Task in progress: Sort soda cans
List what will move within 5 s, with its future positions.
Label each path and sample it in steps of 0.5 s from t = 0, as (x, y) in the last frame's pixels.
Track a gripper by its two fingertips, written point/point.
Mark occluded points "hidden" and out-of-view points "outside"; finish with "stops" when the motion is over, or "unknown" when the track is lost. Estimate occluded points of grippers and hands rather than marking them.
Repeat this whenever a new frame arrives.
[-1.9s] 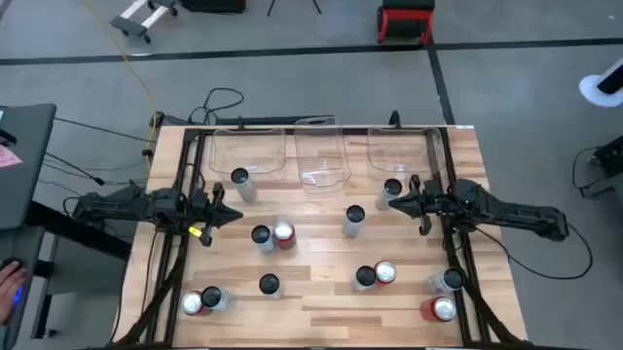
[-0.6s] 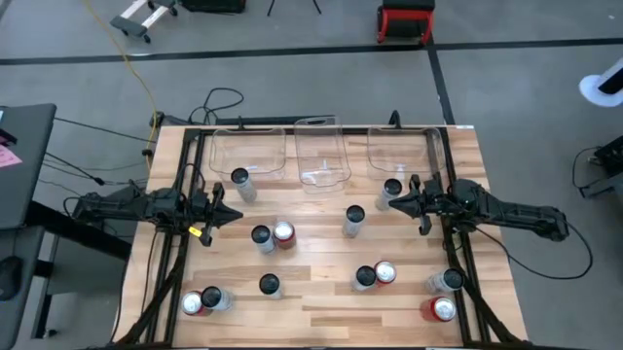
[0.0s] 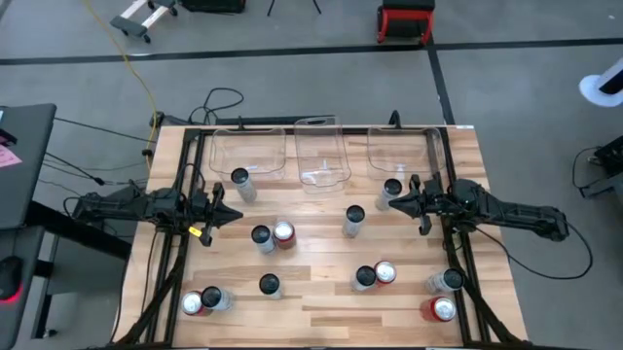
robot's left gripper: (244, 217)/(244, 217) (243, 216)/(243, 216) (241, 199)/(241, 199) (234, 180)/(235, 185) (238, 175)/(241, 182) (233, 171)/(236, 178) (229, 168)/(233, 175) (231, 169)/(235, 176) stops
robot's right gripper: (389, 205)/(389, 202) (389, 204)/(389, 201) (396, 194)/(396, 191) (406, 185)/(406, 182) (408, 180)/(409, 168) (417, 175)/(415, 153) (381, 157)/(390, 145) (382, 170)/(396, 156) (381, 192)/(394, 177) (385, 193)/(398, 178) (387, 196)/(399, 181)

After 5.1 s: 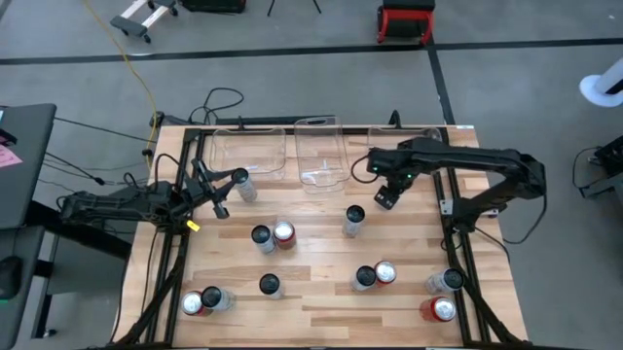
silver can with black top: (388, 194) (393, 192) (396, 168) (399, 144) (396, 135) (389, 136) (385, 138) stops
robot's right gripper: (388, 195)/(400, 181) (394, 191)/(406, 178) (395, 166)/(408, 153) (401, 138)/(415, 128) (387, 137)/(400, 128) (380, 130)/(394, 121) (378, 134)/(391, 124) (376, 136)/(392, 123) (375, 133)/(392, 120) (385, 120)/(403, 107) (388, 139)/(406, 125)

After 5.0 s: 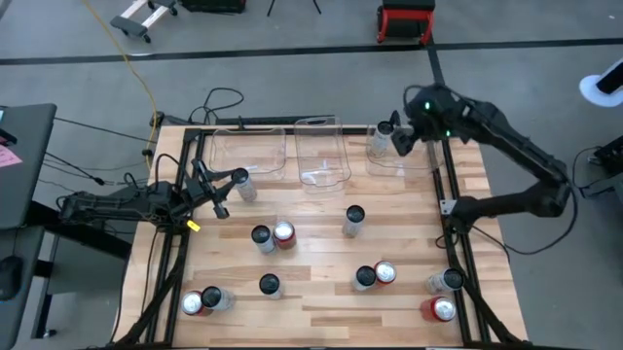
silver can with black top: (353, 221) (353, 221) (353, 221) (353, 221) (353, 221) (353, 221) (353, 220) (356, 208) (370, 178) (385, 156) (388, 154)
robot's left gripper: (237, 171)/(240, 177) (237, 171)/(240, 177) (237, 172)/(240, 178) (237, 172)/(240, 178) (237, 172)/(240, 178) (237, 172)/(240, 178) (247, 181)/(248, 186) (264, 191)/(265, 196) (269, 191)/(270, 196) (269, 187)/(270, 195) (270, 185)/(272, 194)
robot's right gripper: (388, 139)/(406, 125) (373, 172)/(388, 155) (354, 211)/(364, 190) (351, 222)/(357, 198) (352, 224)/(359, 200) (351, 226)/(357, 203) (347, 224)/(352, 206) (352, 215)/(357, 197) (365, 177)/(374, 164) (387, 147)/(402, 137) (384, 145)/(400, 137)

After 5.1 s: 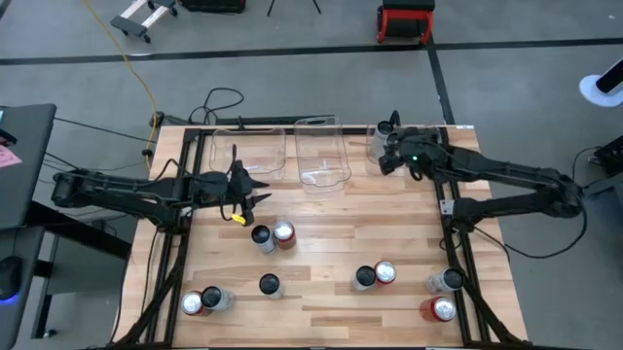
robot's left gripper: (270, 186)/(272, 194) (269, 186)/(271, 194) (269, 186)/(271, 194) (269, 186)/(271, 194) (268, 180)/(271, 188) (266, 181)/(268, 189) (264, 178)/(267, 186) (255, 171)/(259, 181) (241, 162)/(251, 176) (232, 162)/(242, 175) (235, 165)/(244, 179)
robot's right gripper: (383, 146)/(399, 137) (375, 147)/(391, 139) (374, 155)/(388, 147) (372, 156)/(387, 147) (374, 150)/(393, 140) (386, 153)/(404, 142) (383, 172)/(397, 158) (379, 178)/(390, 162) (372, 180)/(384, 163) stops

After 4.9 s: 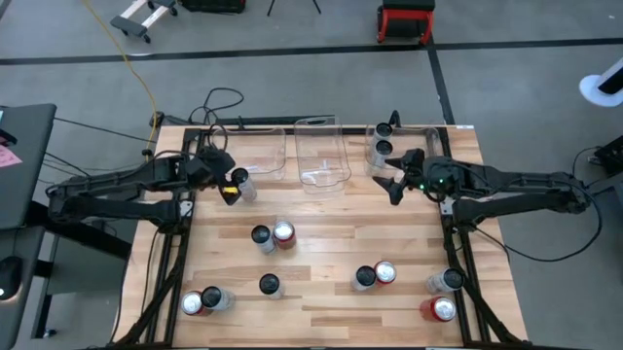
silver can with black top: (243, 185) (243, 185) (249, 184) (256, 183) (267, 184) (285, 189) (315, 193) (332, 198) stops
robot's left gripper: (234, 165)/(244, 178) (235, 166)/(246, 184) (235, 170)/(245, 188) (249, 173)/(254, 186) (263, 173)/(266, 187) (279, 177)/(282, 191) (313, 180)/(313, 195) (332, 184)/(331, 198) (336, 190)/(333, 209) (326, 185)/(324, 205) (320, 186)/(318, 205)
robot's right gripper: (372, 178)/(385, 162) (372, 178)/(385, 162) (372, 178)/(384, 162) (372, 178)/(385, 162) (371, 178)/(383, 162) (367, 178)/(379, 163) (369, 182)/(382, 167) (368, 184)/(381, 168) (354, 194)/(366, 175) (343, 202)/(350, 179) (331, 206)/(338, 183)

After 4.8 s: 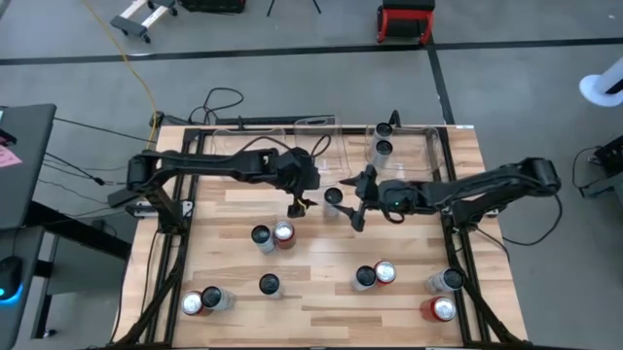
silver can with black top: (333, 202) (333, 202) (333, 202) (349, 188) (366, 174) (390, 149) (410, 136) (405, 141) (401, 139) stops
robot's left gripper: (318, 185)/(317, 204) (322, 185)/(321, 204) (322, 185)/(321, 204) (319, 180)/(318, 199) (319, 180)/(318, 198) (318, 181)/(317, 198) (308, 167)/(308, 187) (285, 159)/(287, 179) (279, 162)/(282, 180) stops
robot's right gripper: (332, 206)/(340, 183) (329, 207)/(336, 184) (326, 208)/(333, 187) (332, 200)/(336, 188) (363, 174)/(370, 160) (387, 144)/(398, 134) (409, 127)/(423, 121) (404, 134)/(417, 130) (396, 133)/(409, 129) (390, 132)/(403, 128) (391, 131)/(409, 126)

